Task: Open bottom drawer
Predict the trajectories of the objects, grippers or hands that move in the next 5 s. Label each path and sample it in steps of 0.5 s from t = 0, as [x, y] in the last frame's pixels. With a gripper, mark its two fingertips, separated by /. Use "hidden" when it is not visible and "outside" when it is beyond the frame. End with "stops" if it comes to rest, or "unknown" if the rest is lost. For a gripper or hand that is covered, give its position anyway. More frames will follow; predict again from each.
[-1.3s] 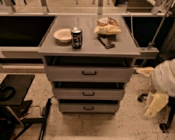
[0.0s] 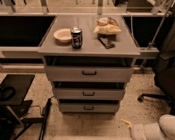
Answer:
robot gripper: [121, 120]/[122, 139] [119, 118]/[115, 139] [114, 114]/[109, 139] [111, 112]/[106, 139] [108, 113]/[103, 139] [107, 113]/[102, 139] [114, 109]/[109, 136] [121, 105]/[116, 134] [122, 106]/[117, 135] [121, 112]/[116, 138] [117, 121]/[110, 139]

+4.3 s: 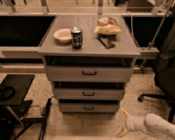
robot gripper: [122, 109]/[117, 137] [119, 118]/[112, 139] [116, 123]/[109, 139] [113, 123]/[107, 139] [104, 116]/[99, 137] [97, 110]/[93, 134] [98, 109]/[94, 132] [101, 103]/[95, 126] [101, 102]/[95, 123] [101, 100]/[95, 120] [104, 99]/[97, 116]

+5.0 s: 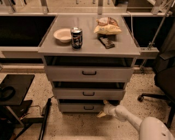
robot gripper: [104, 99]/[97, 116] [104, 99]/[97, 115] [102, 99]/[97, 112] [100, 101]/[97, 109] [99, 102]/[97, 108] [99, 102]/[97, 109] [99, 104]/[97, 110] [100, 104]/[99, 108] [100, 105]/[100, 107] [100, 105]/[100, 106] [101, 103]/[100, 109]

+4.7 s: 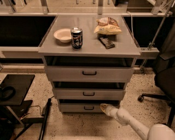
robot gripper: [100, 105]/[100, 106] [102, 102]/[99, 110] [104, 101]/[100, 112] [106, 100]/[101, 113] [109, 99]/[102, 114] [109, 99]/[103, 113] [107, 100]/[103, 109] [105, 102]/[103, 108] [105, 103]/[103, 109] [105, 105]/[103, 111] [106, 108]/[104, 113]

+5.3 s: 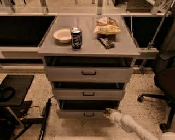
grey drawer with black handle: [89, 109] [89, 110] [89, 110] [89, 111] [89, 111] [89, 112] [89, 111] [89, 112] [89, 112] [89, 113] [89, 114]
robot gripper: [105, 109]/[104, 114] [105, 110]/[104, 116] [106, 111]/[104, 116] [106, 111]/[104, 117] [106, 112]/[104, 118] [106, 113]/[104, 118] [106, 112]/[104, 118] [106, 113]/[104, 119] [106, 114]/[104, 119] [106, 117]/[105, 122] [107, 127]/[107, 128]

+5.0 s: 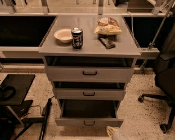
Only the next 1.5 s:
robot gripper: [107, 127]/[107, 128] [108, 130]/[107, 132] stops

